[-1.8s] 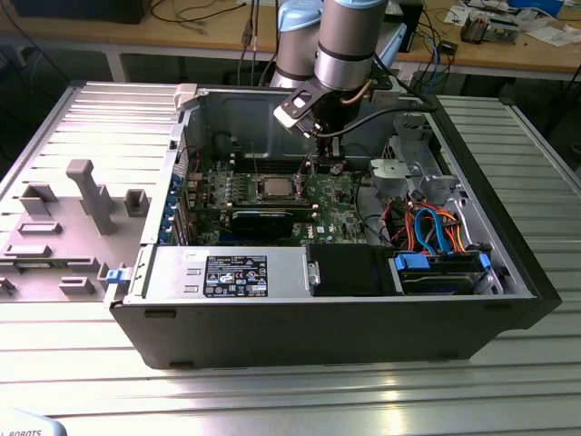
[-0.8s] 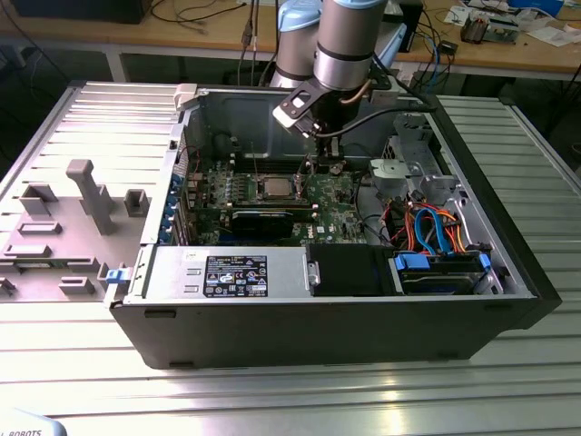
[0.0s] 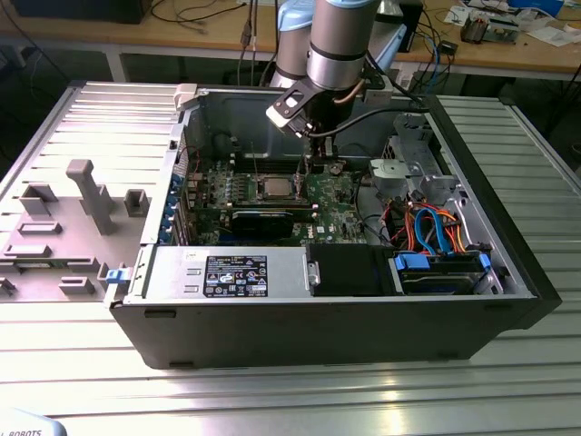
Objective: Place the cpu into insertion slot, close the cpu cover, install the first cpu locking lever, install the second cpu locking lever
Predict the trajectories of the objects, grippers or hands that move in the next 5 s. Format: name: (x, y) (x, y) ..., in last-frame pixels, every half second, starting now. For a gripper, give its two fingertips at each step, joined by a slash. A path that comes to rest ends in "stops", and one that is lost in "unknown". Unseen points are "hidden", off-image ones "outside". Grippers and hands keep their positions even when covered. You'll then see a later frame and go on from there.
metal cpu cover: (302, 173) (301, 173) (300, 173) (300, 173) (299, 173) (297, 173) (293, 173) (290, 174) (287, 175) (285, 176) (283, 178)
gripper: (316, 171)/(316, 171) (313, 171)/(313, 171) (312, 171)/(312, 171) (312, 171)/(312, 171) (311, 170)/(311, 170) (308, 169)/(308, 169) (302, 169)/(302, 169) (299, 169)/(299, 169) (295, 169)/(295, 169) (291, 169)/(291, 169) (286, 169)/(285, 169)

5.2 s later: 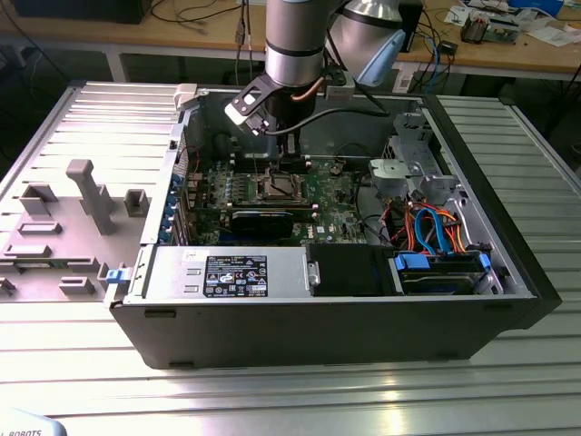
gripper: (285, 169)/(285, 169) (284, 169)/(284, 169) (282, 169)/(282, 169) (277, 169)/(277, 169) (273, 169)/(273, 169) (268, 169)/(268, 169) (265, 169)/(265, 169) (271, 170)/(271, 169) (264, 181)/(264, 181) (263, 184)/(263, 184) (262, 186)/(262, 186)

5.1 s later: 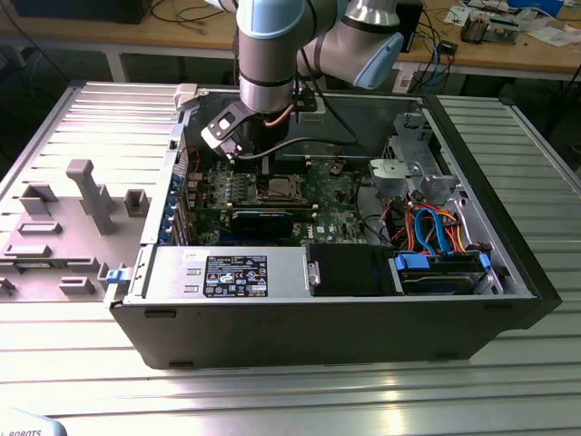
gripper: (262, 186)/(262, 186) (262, 185)/(262, 185) (263, 184)/(263, 184) (271, 184)/(271, 184) (279, 184)/(279, 184) stops

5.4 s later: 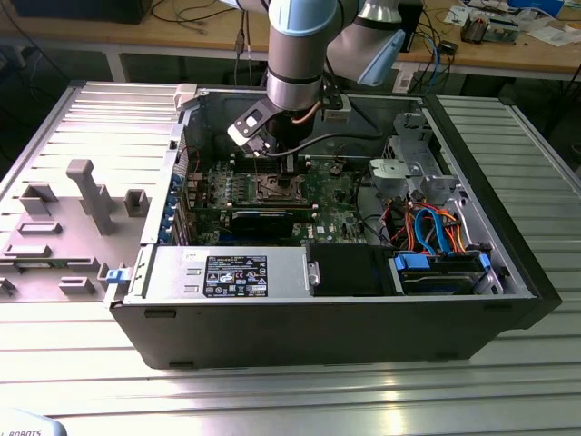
gripper: (283, 184)/(283, 184) (284, 184)/(284, 184) (284, 184)/(284, 184) (285, 184)/(285, 184) (285, 182)/(285, 181) (285, 179)/(285, 179) (285, 174)/(285, 174) (286, 167)/(286, 167) (287, 160)/(287, 159) stops

